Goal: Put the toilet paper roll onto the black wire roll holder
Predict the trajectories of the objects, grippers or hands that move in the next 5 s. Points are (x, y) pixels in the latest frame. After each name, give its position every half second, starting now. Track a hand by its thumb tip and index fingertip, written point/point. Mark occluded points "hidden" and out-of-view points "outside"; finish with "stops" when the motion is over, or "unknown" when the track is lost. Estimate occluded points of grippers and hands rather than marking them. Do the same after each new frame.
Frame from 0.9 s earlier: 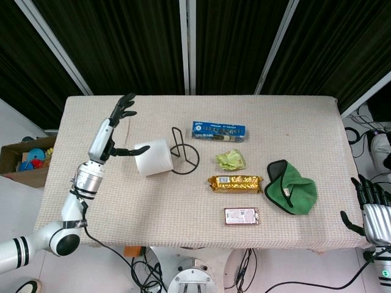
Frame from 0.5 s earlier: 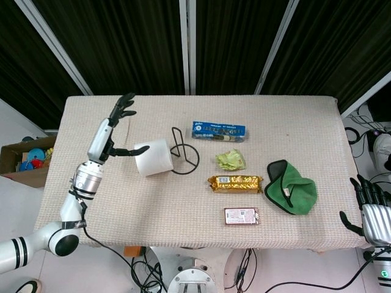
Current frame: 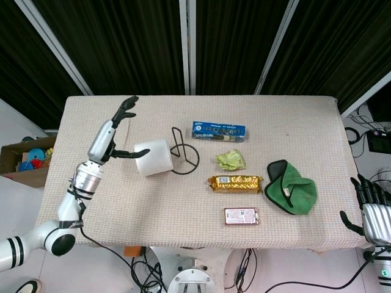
white toilet paper roll: (153, 157) (153, 157) (153, 157) (153, 157) (154, 157) (154, 153) (146, 132) (125, 98) (148, 109) (169, 113) (175, 111)
left robot hand: (149, 150)/(138, 97) (144, 165)/(147, 120) (162, 172)/(155, 139) (165, 170)/(156, 138) (163, 170)/(158, 137) (152, 171)/(157, 134) (148, 151)/(141, 112) (134, 120)/(109, 77) (156, 129)/(129, 92) (176, 135)/(151, 94) (183, 132)/(157, 92)
right robot hand: (341, 212)/(351, 178) (341, 212)/(349, 179) (343, 214)/(353, 180) (346, 213)/(356, 179) (347, 213)/(357, 180) (348, 213)/(358, 180) (347, 213)/(358, 180) (344, 213)/(354, 180) (345, 213)/(354, 180) (349, 213)/(359, 180) (353, 214)/(365, 180)

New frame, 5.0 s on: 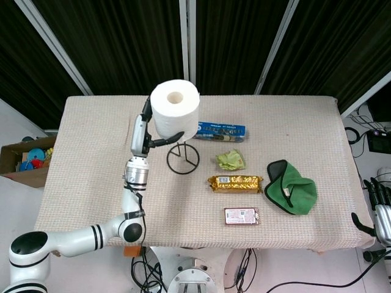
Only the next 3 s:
white toilet paper roll: (175, 111) (179, 116) (177, 119) (175, 123) (182, 147) (181, 152) (181, 152)
left robot hand: (183, 132)/(157, 92) (185, 138)/(162, 97) (183, 140)/(160, 99) (180, 144)/(158, 100) (176, 146)/(153, 99) (148, 157)/(128, 108) (84, 191)/(73, 149)
right robot hand: (353, 214)/(365, 180) (353, 214)/(365, 181) (352, 214)/(364, 181) (350, 214)/(361, 181) (350, 214)/(360, 181) (349, 213)/(360, 180) (346, 214)/(356, 178)

